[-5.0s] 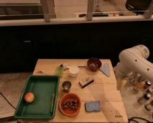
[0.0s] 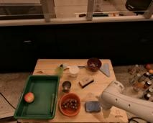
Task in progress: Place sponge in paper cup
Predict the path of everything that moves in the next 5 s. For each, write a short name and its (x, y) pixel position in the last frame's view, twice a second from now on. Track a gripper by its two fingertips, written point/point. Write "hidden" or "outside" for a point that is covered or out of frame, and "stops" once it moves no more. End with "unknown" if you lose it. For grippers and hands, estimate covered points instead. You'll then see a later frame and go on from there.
robot gripper: (96, 97)/(105, 117) (96, 97)/(105, 117) (96, 97)/(105, 117) (95, 98)/(104, 117) (95, 98)/(104, 117) (94, 98)/(104, 116) (94, 99)/(104, 116) (93, 99)/(104, 116) (93, 99)/(103, 116) stops

